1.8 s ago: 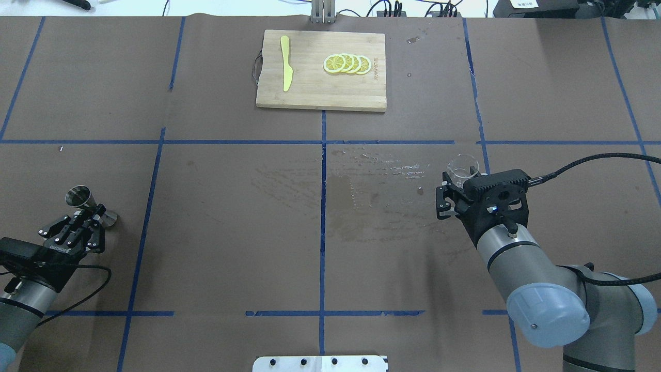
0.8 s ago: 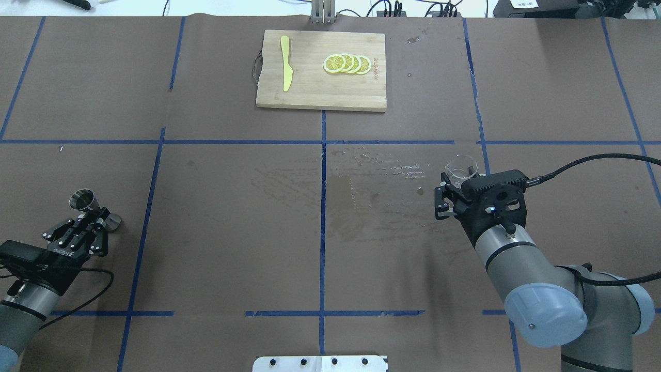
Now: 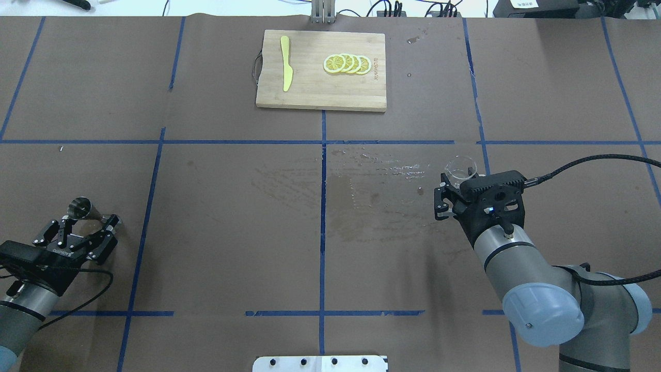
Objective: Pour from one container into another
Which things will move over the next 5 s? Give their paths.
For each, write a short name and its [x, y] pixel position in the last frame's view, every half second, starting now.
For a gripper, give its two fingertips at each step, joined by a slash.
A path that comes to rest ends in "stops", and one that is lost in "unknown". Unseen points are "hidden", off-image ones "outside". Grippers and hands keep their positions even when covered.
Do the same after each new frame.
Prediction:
small clear glass cup: [460, 172] [459, 171] [459, 170] [461, 166] [475, 160] [501, 164] [517, 177] [518, 191] [511, 203] [505, 210] [505, 210]
robot's left gripper: [83, 208]/[114, 216] [68, 220]/[103, 234] [23, 253]/[54, 274] outside outside outside outside outside outside stops
robot's right gripper: [444, 175]/[468, 170] [443, 174]/[467, 169] [442, 174]/[467, 169] [446, 170]/[470, 164] [460, 161]/[484, 156] [484, 165]/[507, 160] [505, 177]/[526, 173] [504, 189]/[524, 186] [493, 200]/[512, 197] [488, 207]/[510, 203] [487, 212]/[517, 206]

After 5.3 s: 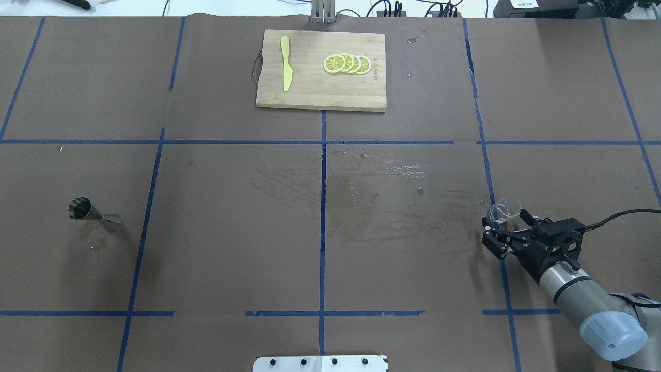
robot's right gripper: [486, 226]/[521, 218] [528, 256]/[560, 245] [605, 209]/[637, 203] outside outside outside outside outside outside stops

